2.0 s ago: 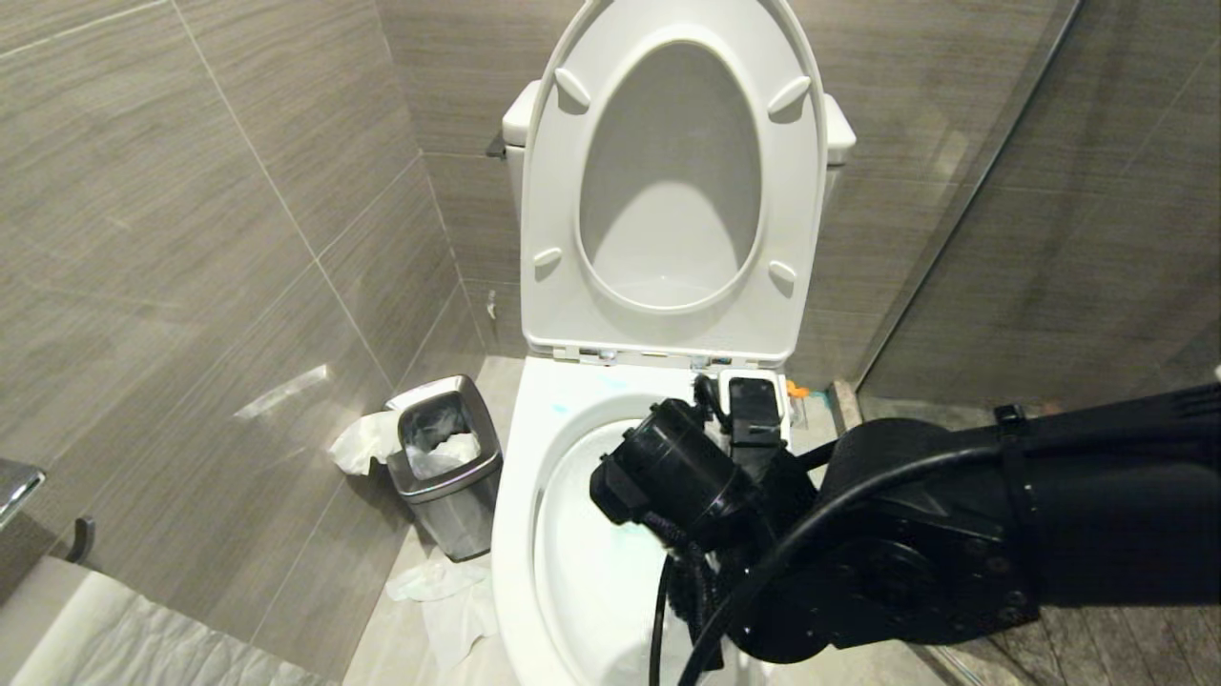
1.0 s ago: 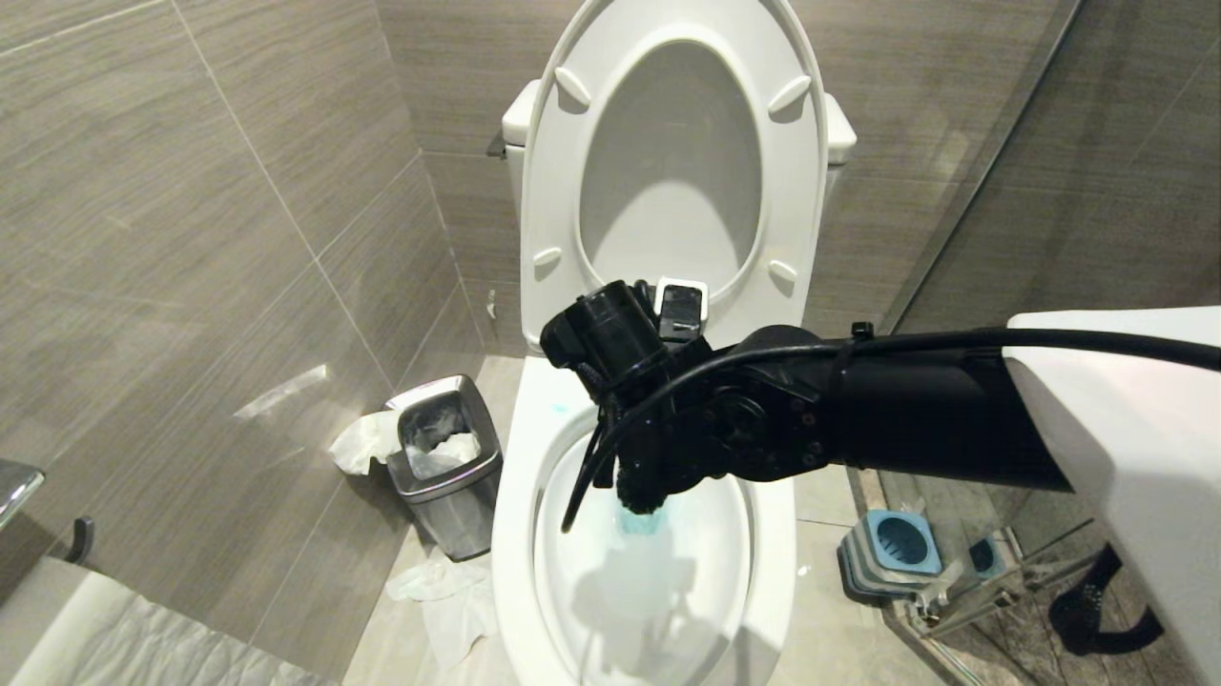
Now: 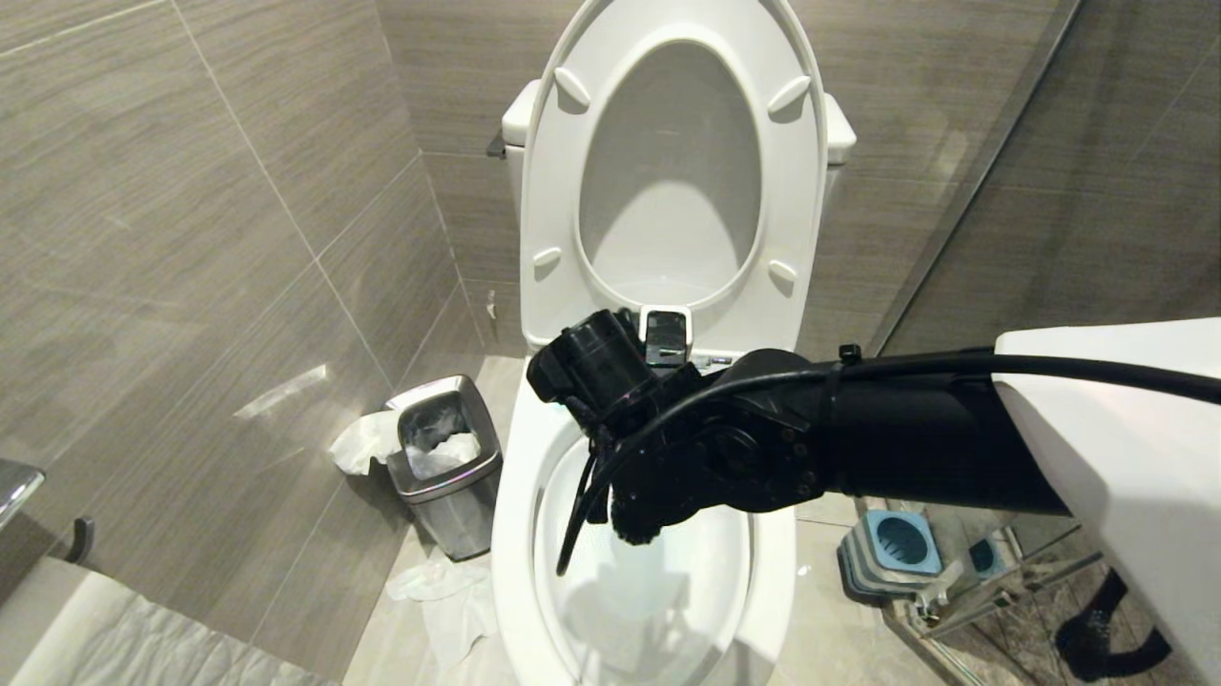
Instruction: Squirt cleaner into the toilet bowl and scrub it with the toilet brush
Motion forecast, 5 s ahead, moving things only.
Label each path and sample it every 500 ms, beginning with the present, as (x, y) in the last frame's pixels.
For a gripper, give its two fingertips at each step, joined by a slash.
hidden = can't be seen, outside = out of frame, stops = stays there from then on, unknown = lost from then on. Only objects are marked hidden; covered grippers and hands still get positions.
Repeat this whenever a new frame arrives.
toilet brush with white handle and black bristles: (637, 480) (632, 486) (637, 455) (636, 450) (632, 463) (662, 447) (657, 435) (641, 435) (651, 436) (662, 462) (659, 490)
right gripper: (626, 442)/(649, 446) (619, 451)/(640, 455) (627, 416)/(650, 419) (627, 409)/(650, 413) (620, 425)/(643, 429) (651, 406)/(674, 410) (647, 393)/(670, 397) (630, 395)/(653, 399) (637, 397)/(660, 401) (650, 421)/(675, 425) (651, 449)/(677, 452)

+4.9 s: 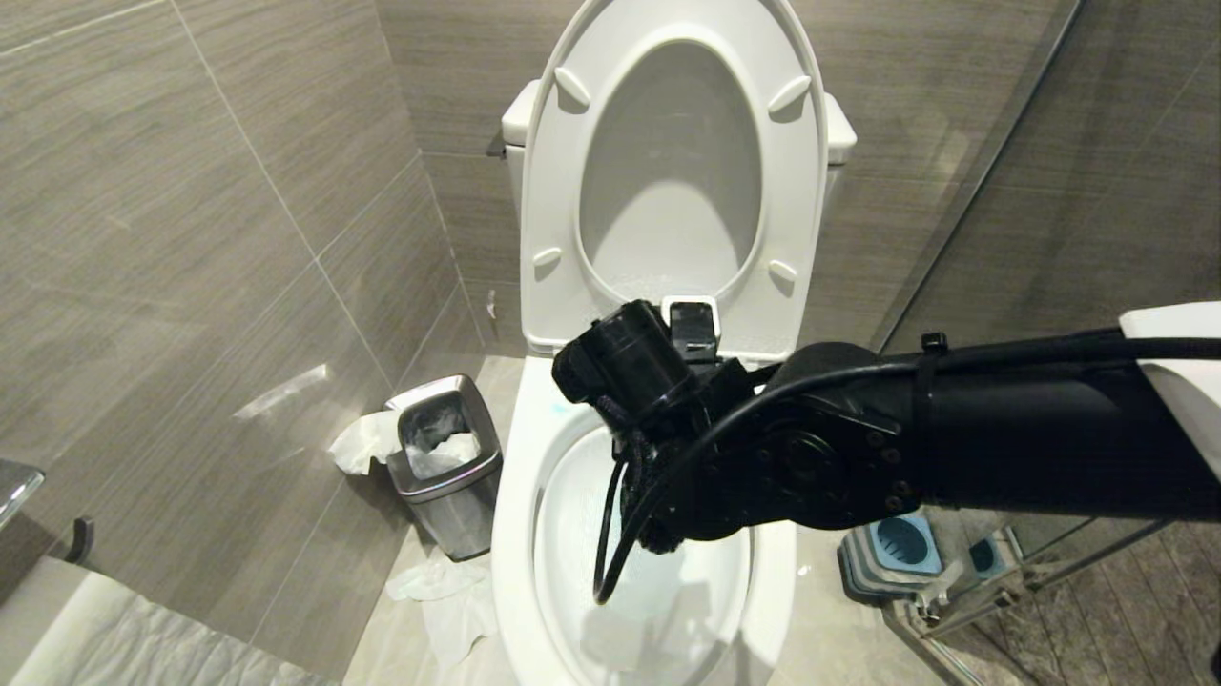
toilet brush with white handle and black bristles: (666, 492) (615, 482) (596, 478) (628, 481) (637, 490) (616, 475) (622, 468) (625, 480) (631, 464) (637, 453) (643, 452)
right gripper: (658, 450)/(685, 454) (603, 441)/(628, 445) (583, 437)/(606, 441) (613, 439)/(638, 443) (621, 447)/(649, 450) (600, 434)/(627, 437) (605, 431)/(628, 434) (607, 444)/(629, 448) (617, 425)/(640, 429) (625, 411)/(649, 415) (630, 409)/(654, 413)

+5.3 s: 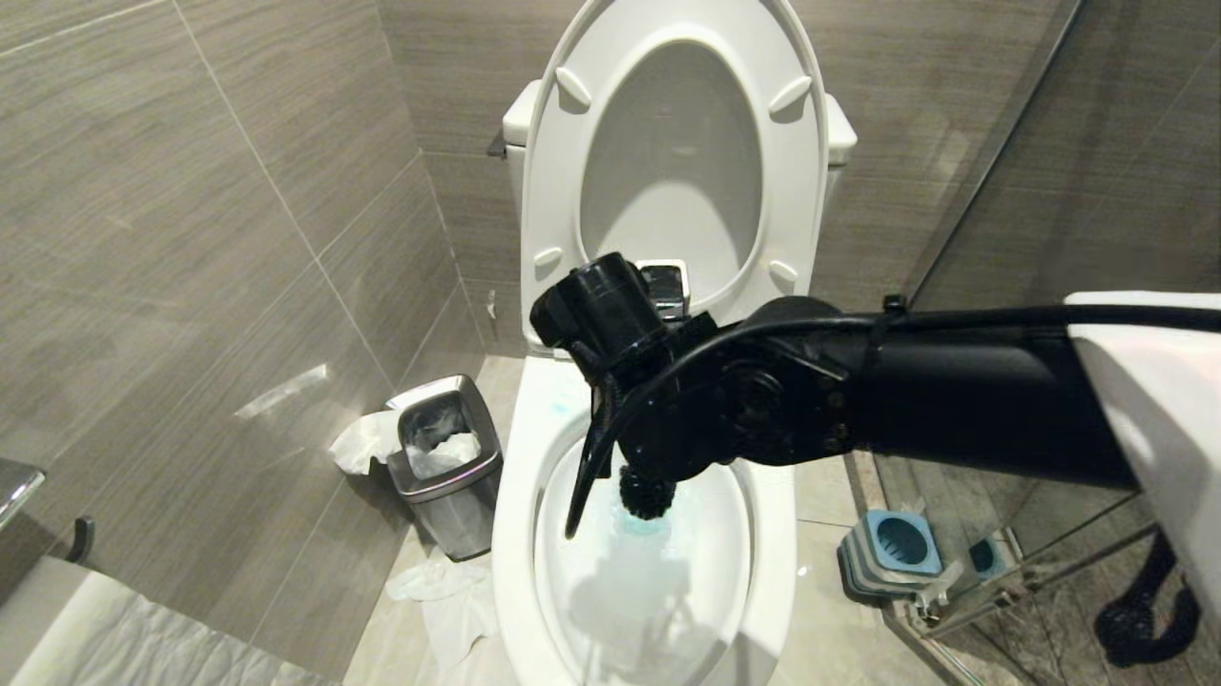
toilet brush with white handle and black bristles: (647, 452) (681, 403) (687, 400) (685, 426) (687, 396) (699, 343) (759, 284) (860, 301) (967, 330) (995, 359) (991, 402)
right gripper: (633, 408)/(658, 412) (682, 346)/(709, 352) (694, 339)/(722, 345) (691, 366)/(720, 372) (703, 325)/(734, 331) (727, 246)/(762, 254) (813, 143)/(852, 154) (930, 147)/(967, 160) (1051, 166)/(1085, 181) (1077, 226)/(1105, 242) (1065, 309)/(1090, 324)

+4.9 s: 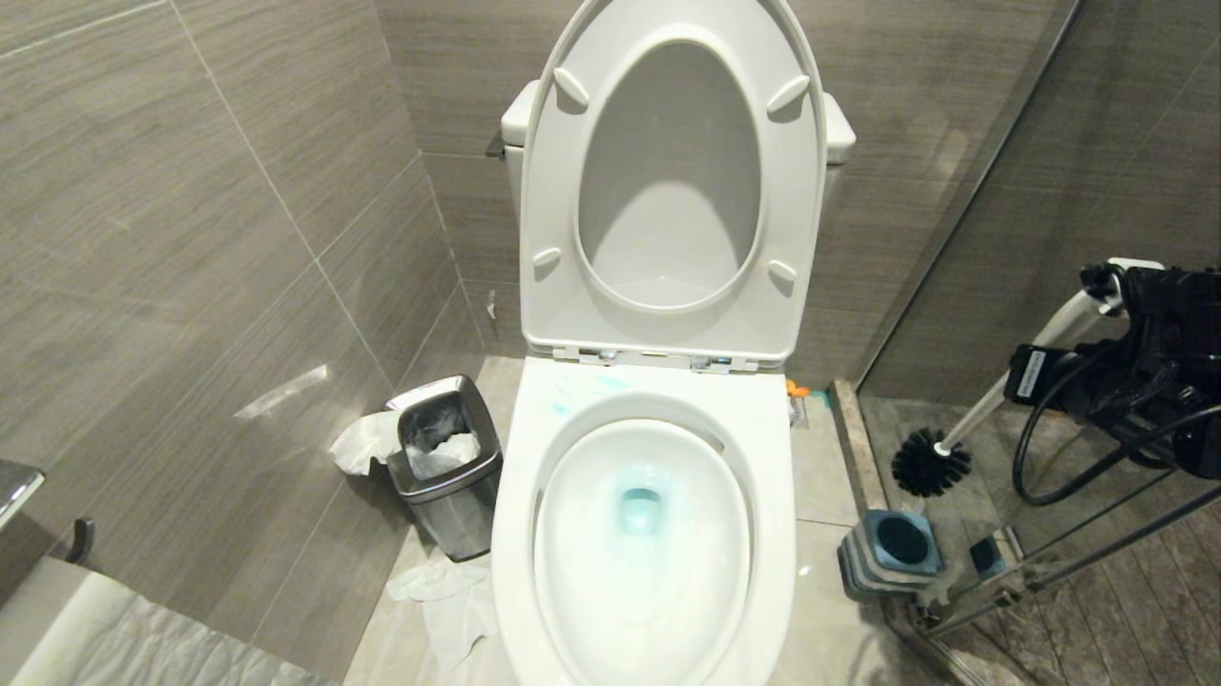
toilet brush with white handle and black bristles: (994, 394) (973, 448) (962, 477) (955, 496) (954, 501) (952, 503) (942, 511) stops
right gripper: (1070, 299)/(1095, 314) (1032, 372)/(1055, 386) (1010, 417)/(1032, 430) (995, 449)/(1016, 461) (992, 457)/(1013, 469) (990, 459)/(1015, 467) (954, 473)/(1019, 454) (969, 464)/(1040, 468) (988, 450)/(1074, 454) (1041, 426)/(1102, 424) (1110, 381)/(1164, 389)

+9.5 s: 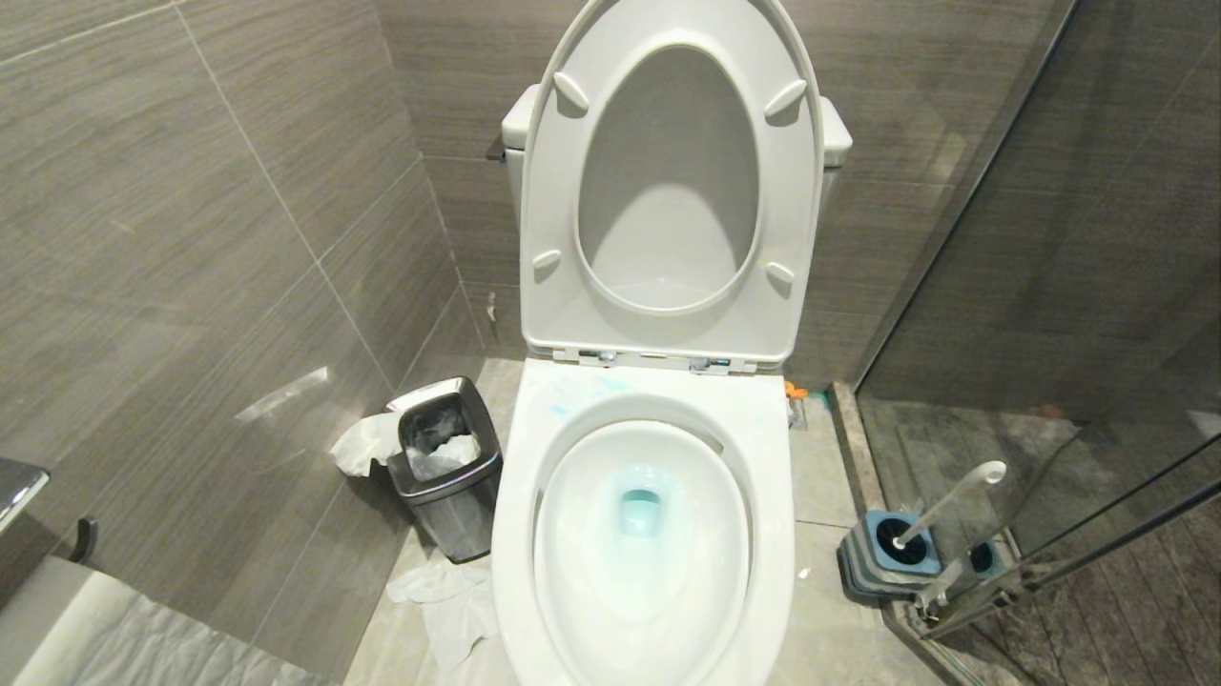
toilet brush with white handle and black bristles: (942, 511) (942, 511) (942, 511) (942, 511) (942, 511) (942, 511) (942, 511) (943, 510) (956, 497) (984, 481) (1013, 464)
left gripper: outside outside outside outside outside (233, 93)/(187, 57) (284, 103)/(237, 67) (319, 116)/(272, 80) (330, 116)/(282, 80) (335, 95)/(287, 60) (340, 73)/(292, 40)

